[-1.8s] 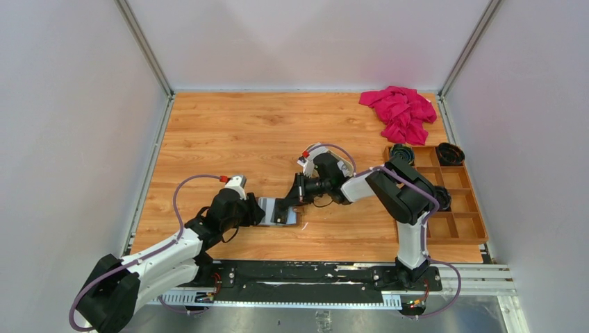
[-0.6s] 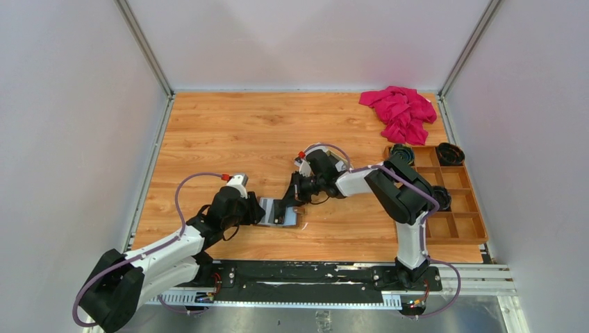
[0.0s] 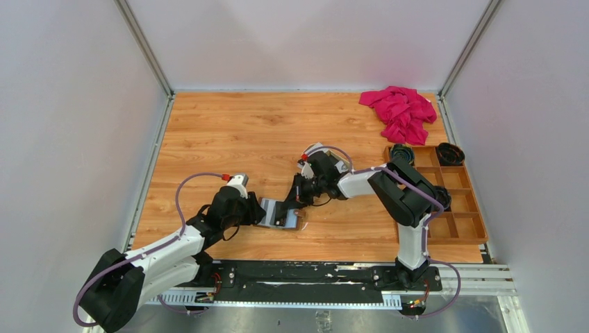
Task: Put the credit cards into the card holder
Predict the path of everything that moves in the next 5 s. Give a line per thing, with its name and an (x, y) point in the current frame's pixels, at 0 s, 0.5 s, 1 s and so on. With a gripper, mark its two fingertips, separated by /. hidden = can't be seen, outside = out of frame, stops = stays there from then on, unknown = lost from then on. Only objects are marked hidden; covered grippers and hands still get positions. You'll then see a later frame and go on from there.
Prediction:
robot's left gripper: (257, 212)/(265, 212) (257, 212)/(265, 212) (257, 211)/(266, 212) (257, 211)/(266, 212) (257, 212)/(271, 212) (249, 209)/(271, 209) (253, 207)/(278, 212) (258, 210)/(284, 217) stops

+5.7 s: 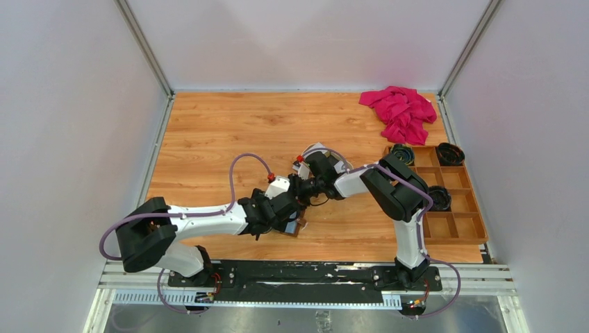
robot's left gripper: (258, 211)/(280, 218) (258, 211)/(274, 216) (258, 211)/(274, 215) (257, 210)/(279, 216) (259, 202)/(284, 211) (263, 176)/(287, 188) (251, 162)/(275, 174) (242, 167)/(266, 179) stops
robot's right gripper: (277, 208)/(282, 211) (277, 208)/(282, 211) (282, 206)/(288, 208) (296, 199)/(299, 194) (322, 195)/(321, 186) (332, 189)/(332, 179) (337, 186)/(337, 175) (338, 169)/(339, 157) (340, 166)/(342, 155) (344, 165)/(347, 154) (342, 160)/(346, 152)

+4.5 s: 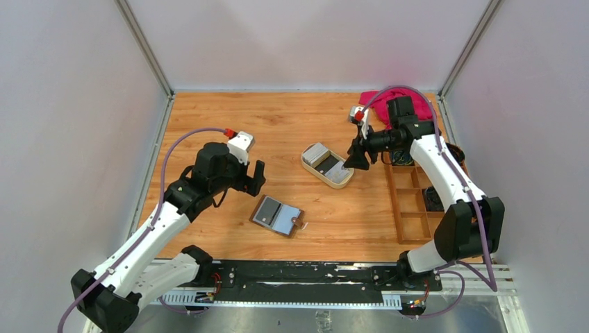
robot's right gripper: (344, 165)/(348, 154) (342, 160)/(346, 153) (332, 157)/(328, 142) (328, 158)/(321, 142) (328, 158)/(319, 143) (324, 157)/(315, 144) (324, 162)/(314, 147) (321, 163)/(312, 148) (321, 160)/(315, 148) (321, 156)/(317, 148) (321, 156)/(320, 154)

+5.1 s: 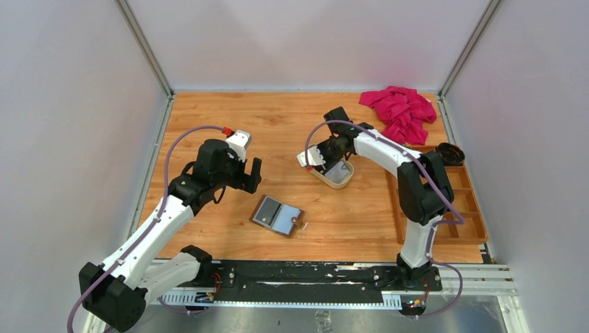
robot's left gripper: (235, 168)/(260, 178) (236, 168)/(260, 178) (236, 168)/(260, 178) (236, 168)/(260, 179) (238, 169)/(262, 180) (249, 170)/(270, 184) (270, 173)/(284, 186) (282, 186)/(293, 196) (289, 185)/(298, 191) (290, 186)/(297, 190) (295, 188)/(302, 190)
robot's right gripper: (321, 156)/(321, 156) (322, 158)/(322, 158) (326, 156)/(326, 156) (332, 161)/(332, 161) (331, 174)/(331, 174) (337, 201)/(337, 201) (333, 197)/(333, 197) (333, 191)/(333, 191) (328, 191)/(328, 191) stops

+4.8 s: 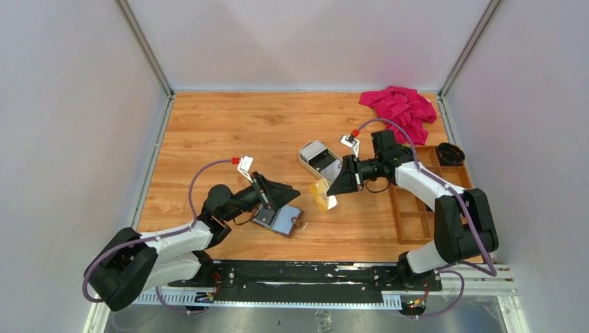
yellow credit card: (323, 195) (323, 196) (322, 198) (321, 199) (303, 196) (285, 185) (271, 202) (265, 200) (260, 196) stops
robot's left gripper: (292, 187)/(299, 191) (306, 186)/(309, 187) (313, 188)/(314, 188) (315, 190)/(315, 190) (296, 188)/(296, 188) (283, 176)/(283, 176) (272, 194)/(272, 194) (266, 191)/(266, 191) (259, 186)/(259, 186) stops
robot's right gripper: (327, 193)/(327, 193) (326, 193)/(326, 193) (325, 194)/(325, 194) (325, 195)/(324, 195) (332, 200)/(331, 189) (339, 218)/(337, 204) (335, 224)/(327, 211) (315, 230)/(307, 218) (304, 236)/(298, 222) (303, 234)/(299, 220) (300, 230)/(298, 217)

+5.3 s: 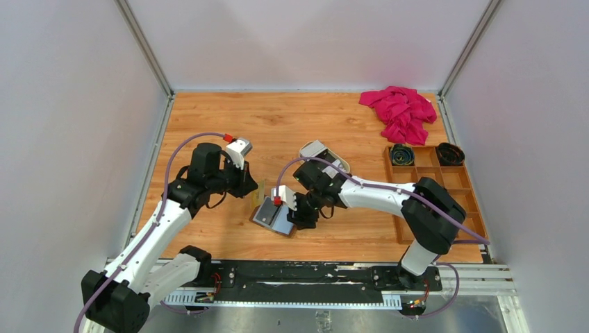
blue-lined card holder: (277, 216) (275, 216) (282, 213) (289, 209) stops
black credit card: (267, 212) (266, 212) (273, 212) (280, 208) stops
yellow credit card: (259, 193) (260, 193) (260, 194) (269, 202) (277, 207) (283, 209) (286, 211) (290, 211) (294, 212) stops
robot's left gripper: (258, 185)/(258, 185) (258, 185)/(258, 185) (259, 187)/(259, 187) (267, 191)/(267, 191) (275, 195)/(275, 195) (280, 198)/(280, 198) (283, 202)/(283, 202) (286, 203)/(286, 203) (289, 202)/(289, 202) stops
robot's right gripper: (297, 229)/(297, 216) (299, 224)/(298, 218) (307, 215)/(306, 211) (318, 210)/(317, 198) (322, 205)/(321, 189) (321, 204)/(321, 190) (318, 208)/(317, 197) (315, 205)/(315, 195) (314, 205)/(314, 195) (313, 206)/(314, 198) (311, 208)/(312, 204)

